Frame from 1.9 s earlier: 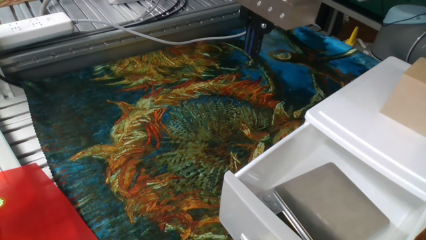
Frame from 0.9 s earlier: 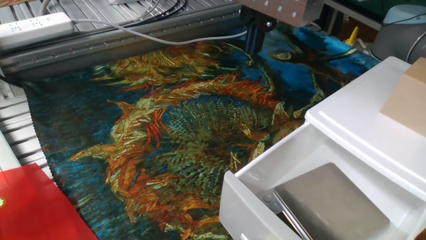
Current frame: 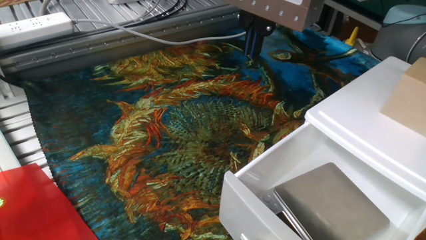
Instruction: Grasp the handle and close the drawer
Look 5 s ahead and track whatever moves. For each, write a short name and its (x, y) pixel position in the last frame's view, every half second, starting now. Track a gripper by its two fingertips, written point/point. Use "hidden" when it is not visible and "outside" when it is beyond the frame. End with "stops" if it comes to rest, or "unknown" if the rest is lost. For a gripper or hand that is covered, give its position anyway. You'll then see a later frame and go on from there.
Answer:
two-finger Schunk gripper: (247, 56)/(254, 58) (249, 57)/(256, 59) (254, 58)/(260, 60) (244, 55)/(250, 58) (240, 53)/(247, 56) (252, 51)/(259, 53) (244, 61)/(251, 64) (236, 71)/(243, 74) (227, 82)/(234, 85) (216, 96)/(222, 99) (204, 106)/(211, 109)

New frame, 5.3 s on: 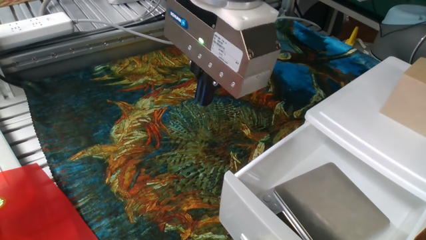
two-finger Schunk gripper: (198, 103)/(205, 106) (193, 102)/(200, 105) (187, 111)/(193, 114) (177, 145)/(184, 149) (175, 168)/(182, 173) (173, 177)/(180, 182) (167, 169)/(174, 173) (169, 164)/(176, 169) (180, 168)/(187, 173) (199, 191)/(207, 197) (204, 204)/(212, 210)

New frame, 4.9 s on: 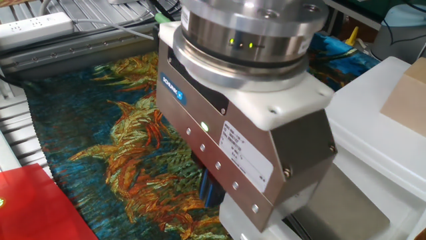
two-finger Schunk gripper: (203, 201)/(211, 207) (208, 209)/(219, 220) (210, 202)/(238, 233) (213, 213)/(256, 239) (228, 239)/(270, 239) (223, 239)/(262, 239) (220, 239)/(258, 239) (222, 239)/(259, 239) (225, 239)/(261, 239) (228, 239)/(265, 239) (232, 239)/(268, 239)

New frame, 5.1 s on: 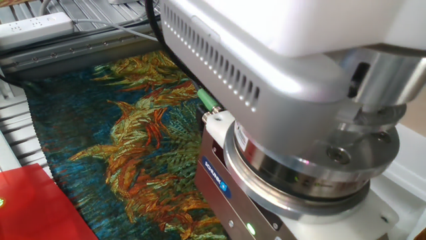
white plastic drawer: (315, 195) (317, 193) (322, 188) (327, 184) (331, 180) (335, 176) (340, 172) (342, 169) (343, 169) (345, 167) (350, 163)
two-finger Schunk gripper: (232, 239)/(268, 239) (236, 239)/(272, 239) (243, 239)/(278, 239) (251, 239)/(284, 239) (257, 239)/(289, 239) (263, 235)/(293, 239) (268, 231)/(297, 239) (270, 228)/(297, 239) (267, 229)/(293, 239) (272, 228)/(298, 239) (278, 221)/(304, 239)

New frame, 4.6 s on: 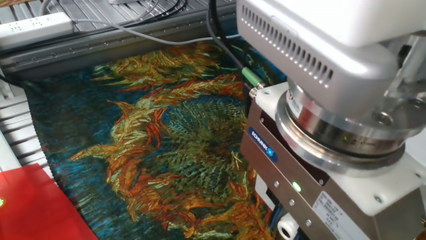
white plastic drawer: (346, 166) (351, 162) (354, 159) (357, 156) (360, 153) (363, 150) (365, 149) (367, 148) (371, 145) (375, 142) (377, 141)
two-finger Schunk gripper: (273, 227)/(299, 239) (280, 220)/(305, 239) (285, 214)/(308, 235) (290, 207)/(312, 231) (294, 202)/(316, 226) (299, 197)/(320, 221) (299, 197)/(320, 221) (302, 196)/(323, 218) (309, 191)/(329, 214) (315, 186)/(335, 210) (316, 185)/(335, 208)

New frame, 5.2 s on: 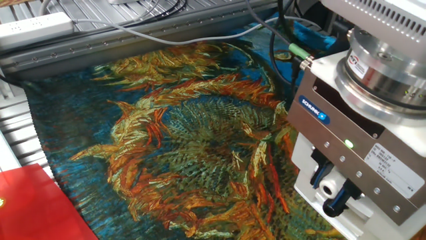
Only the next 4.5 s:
white plastic drawer: (377, 141) (378, 139) (383, 135) (388, 131) (392, 128) stops
two-finger Schunk gripper: (314, 186)/(334, 209) (315, 183)/(334, 206) (324, 176)/(343, 198) (333, 169)/(352, 189) (339, 163)/(359, 182) (339, 160)/(359, 179) (340, 159)/(359, 177) (342, 161)/(361, 179) (339, 165)/(359, 183) (337, 168)/(357, 186)

